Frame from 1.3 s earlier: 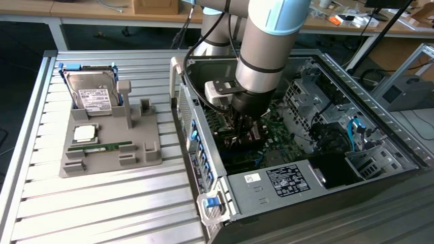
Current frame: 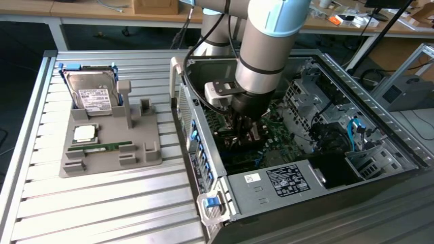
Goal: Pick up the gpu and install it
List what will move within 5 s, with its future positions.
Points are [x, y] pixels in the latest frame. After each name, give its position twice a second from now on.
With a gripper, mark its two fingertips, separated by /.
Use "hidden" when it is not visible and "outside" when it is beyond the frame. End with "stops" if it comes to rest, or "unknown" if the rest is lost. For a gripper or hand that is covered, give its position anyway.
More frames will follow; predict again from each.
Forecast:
black robot gripper: [239, 142]/[238, 138] [239, 145]/[237, 136] [239, 145]/[237, 133] [241, 142]/[238, 129] [242, 137]/[239, 125] [243, 135]/[240, 124] [242, 133]/[240, 126] [242, 131]/[241, 127] [245, 131]/[245, 127] [249, 131]/[248, 127] [253, 131]/[253, 127]

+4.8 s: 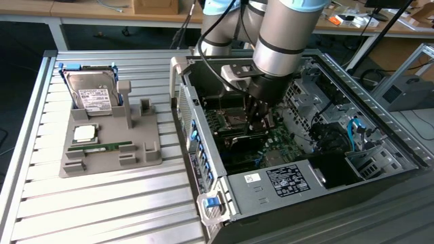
black robot gripper: [251, 131]/[250, 127] [257, 131]/[257, 127] [260, 131]/[259, 127] [260, 131]/[260, 127] [260, 131]/[260, 127] [257, 131]/[257, 127] [252, 131]/[251, 127] [247, 132]/[246, 128] [241, 133]/[241, 128] [236, 133]/[235, 129] [233, 134]/[232, 130]

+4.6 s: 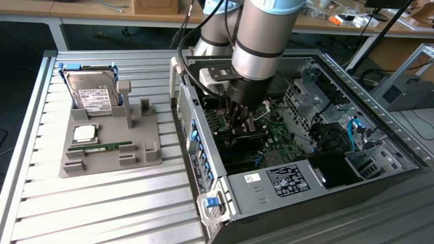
black robot gripper: [235, 134]/[234, 129] [233, 134]/[232, 130] [231, 135]/[230, 131] [229, 136]/[228, 131] [227, 136]/[227, 132] [227, 136]/[226, 132] [226, 136]/[225, 132] [226, 136]/[225, 132] [227, 136]/[227, 132] [238, 134]/[237, 130] [248, 133]/[247, 129]

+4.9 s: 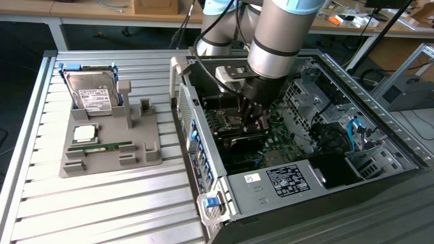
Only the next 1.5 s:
black robot gripper: [246, 133]/[245, 129] [254, 133]/[253, 129] [261, 132]/[260, 128] [268, 131]/[267, 127]

